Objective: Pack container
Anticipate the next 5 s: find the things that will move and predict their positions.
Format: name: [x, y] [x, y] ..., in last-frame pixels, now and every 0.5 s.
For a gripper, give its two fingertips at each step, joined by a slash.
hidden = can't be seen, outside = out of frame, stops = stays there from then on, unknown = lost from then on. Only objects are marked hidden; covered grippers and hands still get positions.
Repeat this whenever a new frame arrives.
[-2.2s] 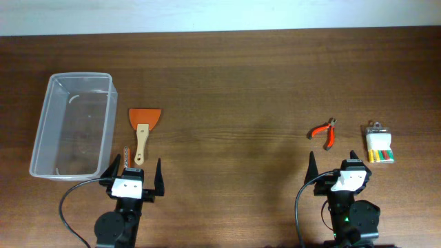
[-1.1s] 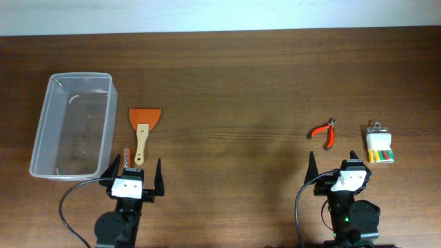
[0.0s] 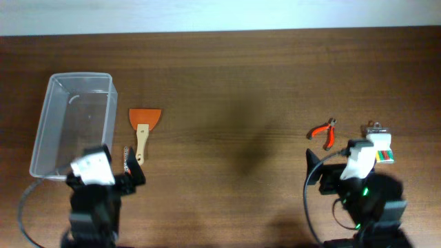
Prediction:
clear plastic bin: [74, 125] [74, 125] [74, 125] [74, 125] [74, 125] [77, 123] [81, 120] [96, 102] [169, 91] [217, 109] [225, 124]
robot's left gripper: [93, 159]/[134, 151] [88, 144]/[127, 132] [57, 175]/[80, 142] [63, 186]/[75, 152] [72, 190]/[81, 161] [73, 183]/[76, 173] [75, 174]/[75, 174] [67, 158]/[68, 158] [123, 106]/[124, 106] [166, 120]/[166, 120] [171, 133]/[172, 133]
robot's right gripper: [307, 152]/[343, 149] [308, 127]/[346, 127] [305, 122]/[343, 119] [306, 122]/[343, 118] [306, 122]/[343, 118] [306, 122]/[343, 118] [306, 122]/[343, 119] [307, 122]/[344, 119] [309, 122]/[347, 118] stops

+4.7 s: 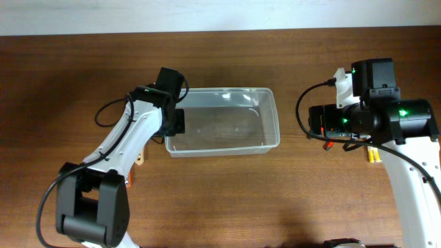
robot's left gripper: [168, 130]/[168, 130] [174, 135]/[174, 135] [158, 137]/[181, 136] [157, 128]/[182, 128] [111, 108]/[148, 101] [76, 126]/[111, 104] stops
robot's right gripper: [310, 122]/[348, 118] [310, 122]/[348, 118] [310, 122]/[348, 118] [310, 122]/[348, 118] [332, 113]/[376, 114] [378, 119]/[413, 145] [339, 135]/[372, 146] [328, 136]/[358, 141] [324, 137]/[354, 141] stops

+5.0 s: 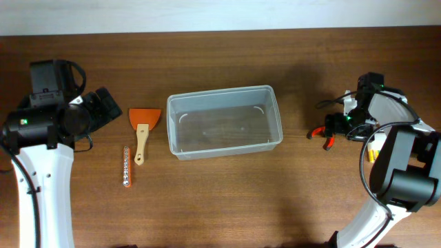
red-handled pliers: [325, 133] [329, 133] [332, 134] [328, 131] [295, 115] [262, 100] [240, 113] [225, 130] [223, 136] stops
robot's left gripper: [78, 127]/[113, 105] [79, 127]/[113, 105] [78, 127]/[113, 105] [77, 126]/[113, 107] [28, 146]/[63, 119] [37, 142]/[74, 118] [61, 130]/[99, 113] [65, 129]/[104, 112] stops
robot's right gripper: [325, 136]/[352, 140] [332, 139]/[348, 141] [336, 140]/[344, 141] [339, 141]/[339, 141] [349, 107]/[349, 107] [270, 87]/[270, 86] [237, 113]/[237, 112] [231, 127]/[231, 126] [229, 136]/[229, 125] [252, 103]/[271, 77] [368, 98]/[413, 103]

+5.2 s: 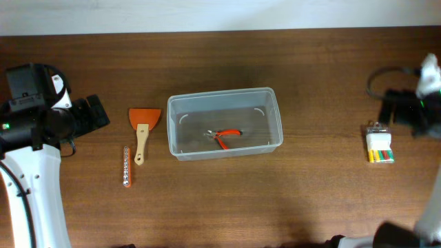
pack of colorful screwdrivers: [379, 144] [379, 144] [379, 144] [379, 144] [378, 144] [377, 144] [377, 143] [375, 143] [373, 114] [291, 77] [234, 117]
robot's right gripper: [380, 120]/[425, 132] [389, 136]/[429, 148] [373, 134]/[407, 136] [365, 141]/[396, 142] [360, 147]/[390, 148] [363, 146]/[385, 147] [366, 145]/[382, 146] [365, 145]/[382, 146] [364, 120]/[381, 121] [281, 81]/[295, 65] [230, 126]/[233, 109]

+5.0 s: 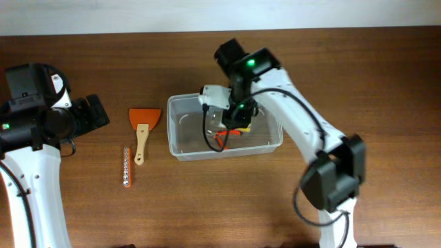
pack of colorful screwdrivers: [230, 120] [231, 128] [233, 131] [234, 136] stops
orange scraper with wooden handle: [143, 132] [143, 132] [143, 132] [143, 132] [143, 132] [143, 132] [143, 132] [143, 132] [143, 132] [143, 131] [141, 121]
robot's left gripper: [65, 127]/[103, 111] [65, 127]/[103, 112] [65, 127]/[103, 111] [64, 126]/[104, 113] [102, 120]/[140, 119] [127, 141]/[159, 139] [132, 145]/[162, 144] [129, 150]/[158, 149] [133, 150]/[154, 149] [139, 149]/[148, 149] [141, 149]/[146, 149]
robot's right gripper: [230, 128]/[232, 111] [232, 136]/[234, 122] [232, 143]/[236, 117] [233, 136]/[239, 109] [332, 72]/[377, 59] [349, 82]/[393, 81] stops

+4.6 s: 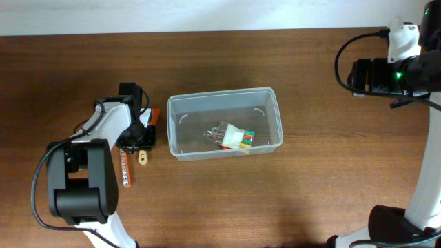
orange scraper with wooden handle: [143, 131] [140, 119] [137, 106] [179, 67] [193, 92] [207, 117] [210, 122] stops
robot's left gripper: [140, 149]/[148, 149] [141, 149]/[146, 149] [135, 123]/[140, 123] [195, 97]/[198, 101] [202, 120]/[203, 125] [196, 122]/[199, 131] [191, 112]/[197, 127] [99, 98]/[137, 113] [102, 155]/[137, 154] [109, 161]/[141, 155] [107, 165]/[139, 160]

